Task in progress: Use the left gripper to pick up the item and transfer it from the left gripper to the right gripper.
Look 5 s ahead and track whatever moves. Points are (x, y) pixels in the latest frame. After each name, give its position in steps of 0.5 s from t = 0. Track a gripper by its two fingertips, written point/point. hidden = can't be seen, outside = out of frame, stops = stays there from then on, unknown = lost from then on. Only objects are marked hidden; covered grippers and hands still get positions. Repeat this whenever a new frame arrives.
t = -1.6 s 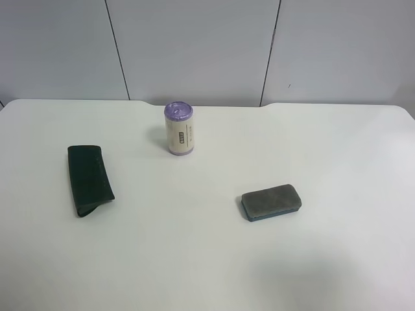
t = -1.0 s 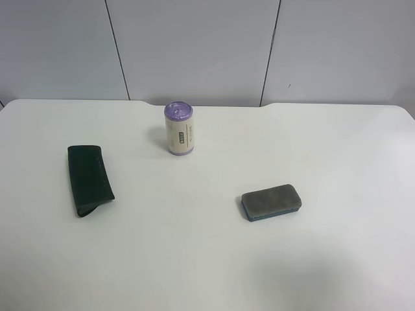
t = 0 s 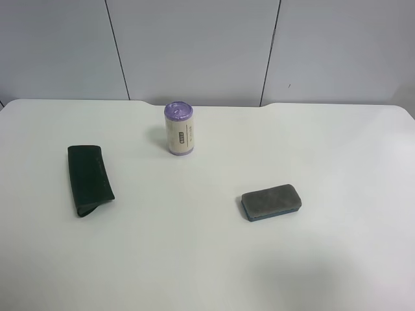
dark green glasses case: (90, 179) (90, 179) (90, 179) (90, 179) (90, 179) (90, 179) (89, 174) (92, 169) (103, 172) (114, 175) (130, 170)
left gripper: outside outside (80, 173)/(16, 195) (105, 182)/(49, 204) (118, 191)/(70, 212) (115, 198)/(76, 215) (109, 195)/(74, 208) (101, 197)/(71, 202) (93, 209)/(76, 200) (85, 221)/(80, 198) (95, 218)/(94, 191)

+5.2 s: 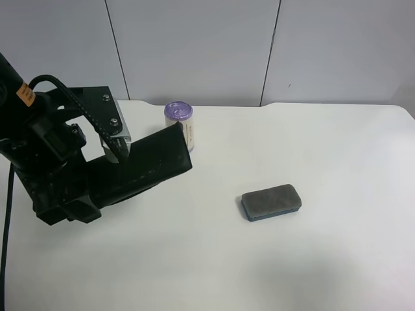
dark green glasses case: (136, 167) (142, 158) (148, 149) (153, 148) (158, 147) (166, 141) (176, 140) (184, 138) (185, 136) (184, 136) (181, 133)
left gripper: (101, 215)/(99, 188) (109, 205)/(107, 179) (117, 198)/(114, 171) (121, 199)/(118, 171) (126, 198)/(123, 170) (135, 193)/(132, 165) (146, 192)/(143, 163) (154, 190)/(151, 160) (155, 189)/(152, 158) (154, 190)/(151, 159) (155, 192)/(151, 154)
right gripper: outside outside outside outside (269, 112)/(296, 133) (228, 116)/(245, 148) (213, 95)/(232, 135) (199, 80)/(220, 129) (188, 82)/(210, 133) (192, 97)/(206, 127) (197, 107)/(206, 122)

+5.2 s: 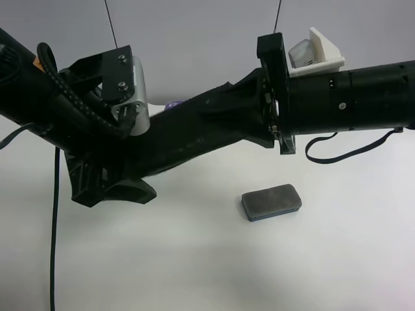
dark green glasses case: (180, 132) (177, 132) (170, 141) (171, 146) (171, 150) (172, 151) (175, 157) (176, 159) (181, 169) (192, 181) (217, 173)
left gripper: (156, 194)/(151, 151) (158, 199)/(149, 138) (143, 172)/(132, 105) outside outside outside outside outside outside outside outside
right gripper: (198, 110)/(206, 122) (199, 111)/(206, 122) (202, 115)/(209, 126) (204, 121)/(211, 131) (206, 123)/(212, 133) (206, 124)/(213, 134) (207, 129)/(215, 139) (208, 130)/(215, 140) (210, 139)/(218, 149) (217, 150)/(225, 159) (239, 144)/(247, 152)

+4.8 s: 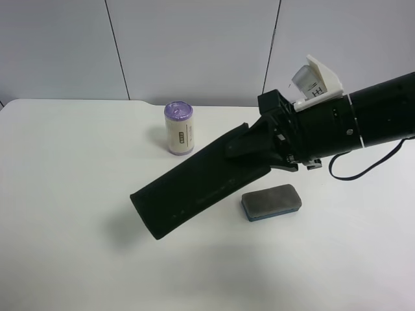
dark green glasses case: (201, 181) (250, 157) (266, 147) (260, 141) (252, 140) (249, 140) (250, 142) (249, 152) (246, 159) stops
right gripper: (225, 151)/(233, 159) (268, 129)/(276, 138) (281, 121)/(289, 129) (273, 117)/(280, 125) (266, 118)/(273, 126) (262, 120)/(269, 128) (260, 119)/(271, 128) (254, 116)/(278, 130) (257, 113)/(287, 129) (301, 108)/(325, 116) (345, 103)/(363, 103)

